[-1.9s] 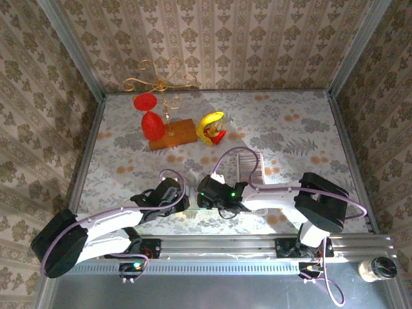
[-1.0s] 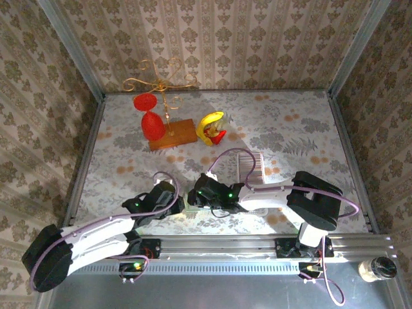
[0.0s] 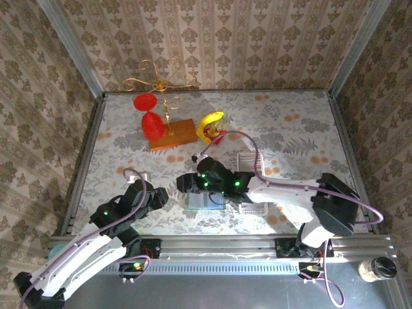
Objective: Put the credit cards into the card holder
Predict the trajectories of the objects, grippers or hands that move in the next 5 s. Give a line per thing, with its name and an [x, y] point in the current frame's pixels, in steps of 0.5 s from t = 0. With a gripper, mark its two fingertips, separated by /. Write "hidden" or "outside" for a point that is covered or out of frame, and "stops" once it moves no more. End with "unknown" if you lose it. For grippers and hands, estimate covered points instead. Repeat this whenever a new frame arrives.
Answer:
robot's left gripper: [157, 194]/[165, 192] [176, 195]/[184, 194] [177, 193]/[186, 192] [176, 196]/[185, 195] [178, 196]/[185, 195] [178, 196]/[186, 195] [179, 196]/[186, 195] [179, 197]/[186, 196] [180, 196]/[187, 196] stops
robot's right gripper: [179, 182]/[191, 181] [210, 193]/[217, 170] [252, 206]/[246, 184] [252, 204]/[245, 184] [252, 201]/[249, 191] [253, 200]/[250, 192] [253, 198]/[251, 193] [253, 198]/[252, 195] [254, 200]/[254, 200] [249, 196]/[249, 196] [240, 180]/[240, 180]

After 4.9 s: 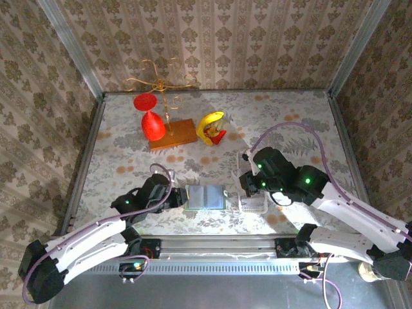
grey credit card: [245, 185] [231, 190] [216, 196] [208, 198] [208, 197] [207, 196] [208, 195] [207, 195] [205, 195] stops
robot's right gripper: [241, 180]/[241, 180] [224, 193]/[224, 193] [212, 196]/[212, 196] [209, 196]/[209, 196] [211, 193]/[211, 193] [211, 193]/[211, 193] [212, 192]/[212, 192] [211, 192]/[211, 192] [210, 193]/[210, 193] stops

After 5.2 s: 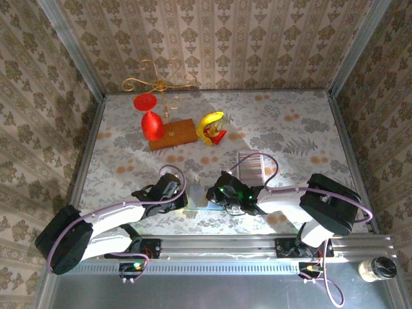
robot's right gripper: [208, 195]/[208, 195] [206, 195]/[207, 196] [205, 196]/[210, 198] [204, 197]/[210, 198] [203, 196]/[211, 198] [205, 198]/[211, 198] [202, 198]/[208, 198] [207, 197]/[213, 198] [204, 199]/[210, 199] [200, 198]/[205, 198] [211, 205]/[218, 205]

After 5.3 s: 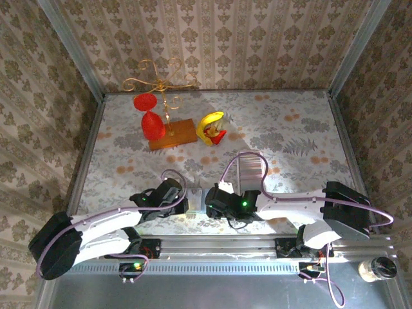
grey credit card: [197, 200] [200, 200] [199, 200] hidden hidden hidden hidden hidden hidden [205, 197] [205, 197]
robot's left gripper: [185, 204]/[187, 203] [188, 204]/[191, 204] [185, 203]/[189, 203] [186, 206]/[189, 205] [192, 204]/[193, 204] [193, 204]/[195, 204] [175, 202]/[178, 201] [163, 202]/[169, 201] [175, 196]/[186, 196] [190, 196]/[195, 195] [190, 198]/[195, 197]
robot's right gripper: [211, 209]/[219, 209] [214, 210]/[221, 210] [214, 211]/[222, 211] [210, 210]/[218, 210] [203, 205]/[212, 206] [201, 202]/[210, 204] [197, 199]/[206, 201] [180, 188]/[191, 189] [212, 189]/[219, 169] [254, 205]/[249, 185] [251, 201]/[246, 182]

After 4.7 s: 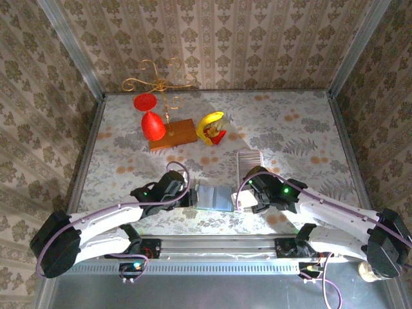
silver credit card: hidden hidden hidden hidden hidden hidden hidden [236, 189] [230, 190] [221, 192] [213, 194]
robot's right gripper: [252, 202]/[246, 184] [252, 202]/[245, 183] [251, 201]/[245, 184] [252, 196]/[249, 188] [252, 196]/[250, 191] [252, 195]/[251, 191] [253, 200]/[253, 199] [249, 201]/[249, 201] [231, 179]/[231, 179] [219, 195]/[219, 195] [217, 190]/[217, 190]

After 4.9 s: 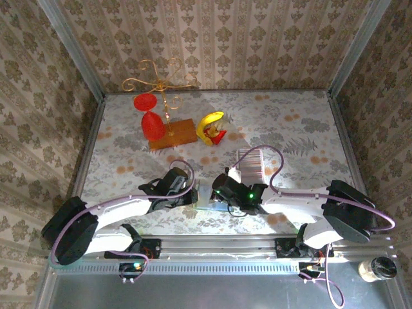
silver credit card: [213, 194] [214, 194] [213, 194] [210, 195] [209, 196] [209, 197] [208, 199] [207, 199] stops
robot's left gripper: [194, 196]/[197, 195] [195, 197]/[198, 197] [193, 198]/[195, 197] [192, 199]/[193, 199] [192, 199]/[193, 199] [192, 199]/[193, 199] [191, 201]/[192, 201] [187, 202]/[189, 202] [187, 201]/[189, 201] [188, 201]/[189, 201] [190, 201]/[192, 201]
robot's right gripper: [216, 190]/[216, 190] [219, 191]/[219, 191] [218, 192]/[218, 192] [217, 192]/[217, 192] [215, 193]/[215, 193] [215, 197]/[215, 197] [215, 198]/[217, 199] [214, 198]/[217, 199] [211, 199]/[216, 200] [208, 199]/[213, 200] [211, 200]/[217, 200]

